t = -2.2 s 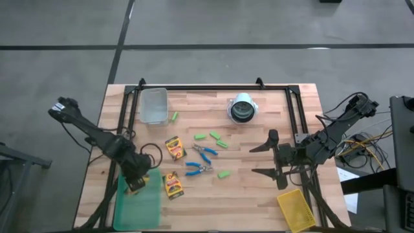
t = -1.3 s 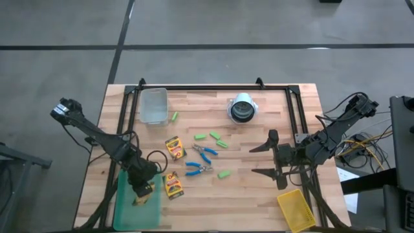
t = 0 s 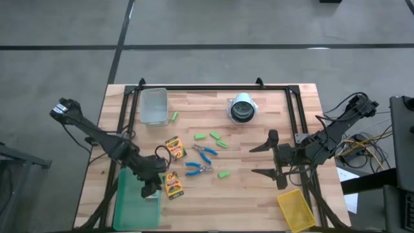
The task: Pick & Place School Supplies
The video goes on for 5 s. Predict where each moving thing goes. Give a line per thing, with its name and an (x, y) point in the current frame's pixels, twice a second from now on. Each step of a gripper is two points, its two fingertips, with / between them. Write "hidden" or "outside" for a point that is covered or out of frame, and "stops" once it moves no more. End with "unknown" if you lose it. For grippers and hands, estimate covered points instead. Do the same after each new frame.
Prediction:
robot's left gripper: (162, 184)/(162, 189) (180, 155)/(181, 160) (180, 157)/(181, 163) (179, 157)/(180, 163) (180, 146)/(182, 150) (170, 141)/(171, 142) (170, 145)/(171, 144) (165, 147)/(168, 146) (164, 150)/(167, 149) stops

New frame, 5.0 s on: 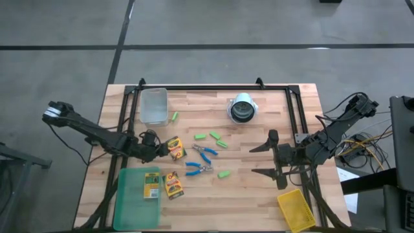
yellow crayon box: (176, 148) (176, 148) (177, 148) (177, 148) (177, 148) (177, 148) (177, 148) (179, 148) (189, 149) (202, 148) (201, 149)
blue-handled pliers: (205, 153) (205, 153) (205, 153) (205, 153) (205, 153) (205, 153) (205, 153) (205, 153) (208, 153) (221, 152) (226, 151)
green eraser: (200, 137) (200, 137) (200, 137) (200, 137) (200, 137) (200, 137) (200, 137) (200, 137) (202, 136) (211, 132) (212, 131)
robot's left gripper: (166, 152)/(170, 151) (167, 152)/(171, 151) (168, 152)/(172, 152) (168, 152)/(172, 151) (169, 150)/(172, 149) (169, 150)/(172, 149) (173, 149)/(176, 149) (177, 150)/(181, 149) (189, 151)/(194, 152) (209, 150)/(213, 152) (216, 155)/(220, 157)
robot's right gripper: (252, 170)/(250, 152) (252, 170)/(250, 152) (251, 169)/(249, 152) (250, 161)/(249, 144) (240, 147)/(241, 136) (218, 127)/(218, 125) (207, 126)/(207, 126) (209, 124)/(209, 124) (215, 127)/(215, 127) (231, 127)/(231, 127) (242, 127)/(242, 127)

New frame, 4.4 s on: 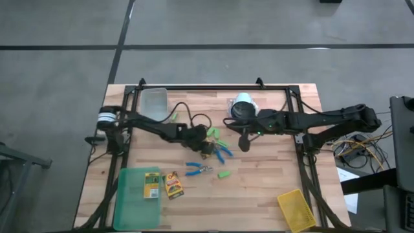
blue-handled pliers: (220, 152) (225, 151) (231, 150) (234, 150) stops
green eraser: (223, 144) (226, 143) (229, 142) (231, 141) hidden hidden hidden hidden (231, 141) stops
robot's left gripper: (205, 150)/(209, 151) (220, 154)/(223, 156) (204, 154)/(209, 157) (199, 153)/(202, 157) (199, 146)/(200, 151) (201, 142)/(204, 146) (197, 139)/(202, 140) (193, 146)/(197, 144) (187, 148)/(191, 146) (181, 150)/(186, 147) (182, 149)/(186, 147)
robot's right gripper: (227, 126)/(227, 126) (242, 126)/(242, 126) (235, 134)/(235, 134) (223, 142)/(223, 142) (222, 142)/(222, 142) (221, 141)/(221, 141) (213, 142)/(213, 142) (209, 140)/(209, 140) (203, 142)/(203, 142) stops

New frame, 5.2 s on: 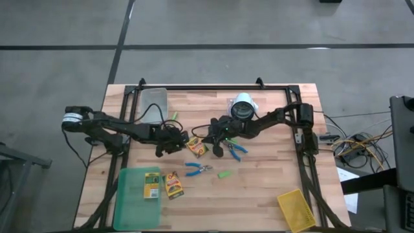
robot's left gripper: (182, 149)/(186, 146) (182, 148)/(187, 146) (182, 148)/(186, 146) (189, 148)/(193, 145) (189, 147)/(193, 145) (189, 148)/(193, 145) (189, 149)/(193, 146) (189, 150)/(193, 147) (189, 149)/(193, 146) (189, 145)/(193, 143) (189, 143)/(193, 140)

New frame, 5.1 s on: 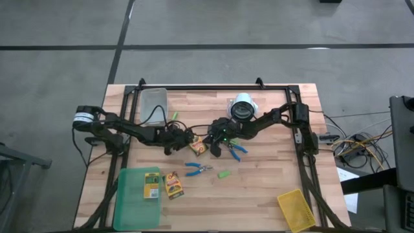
yellow crayon box: (197, 145) (198, 145) (198, 145) (199, 145) (201, 143) (201, 142) (193, 141) (185, 149) (176, 162) (158, 171) (142, 185)
robot's left gripper: (189, 143)/(193, 141) (190, 144)/(193, 142) (191, 143)/(192, 142) (191, 143)/(192, 142) (194, 141)/(195, 141) (196, 138)/(197, 138) (185, 138)/(187, 137) (180, 142)/(181, 142) (174, 158)/(175, 158) (154, 164)/(155, 164) (136, 180)/(139, 180)
robot's right gripper: (205, 141)/(205, 141) (205, 141)/(205, 141) (204, 140)/(204, 140) (206, 130)/(206, 130) (207, 125)/(207, 125) (208, 126)/(208, 126) (208, 125)/(208, 125) (208, 123)/(208, 123) stops

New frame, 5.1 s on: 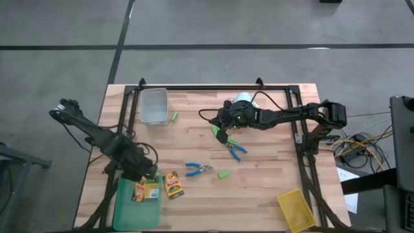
yellow crayon box: (140, 188) (135, 185) (138, 187) (140, 189) (146, 187) stops
robot's left gripper: (137, 181)/(139, 182) (134, 177)/(136, 178) (138, 180)/(141, 181) (139, 182)/(141, 182) (136, 184)/(140, 185) (135, 184)/(142, 185) (161, 155)/(166, 156) (172, 136)/(175, 140) (171, 138)/(172, 142) (182, 149)/(184, 152) (179, 170)/(180, 172)
robot's right gripper: (209, 121)/(209, 121) (209, 121)/(209, 121) (209, 121)/(209, 121) (209, 121)/(209, 121) (209, 121)/(209, 121) (209, 121)/(209, 121) (209, 121)/(209, 121) (207, 130)/(207, 130) (204, 143)/(204, 143) (190, 170)/(190, 170) (177, 183)/(177, 183)

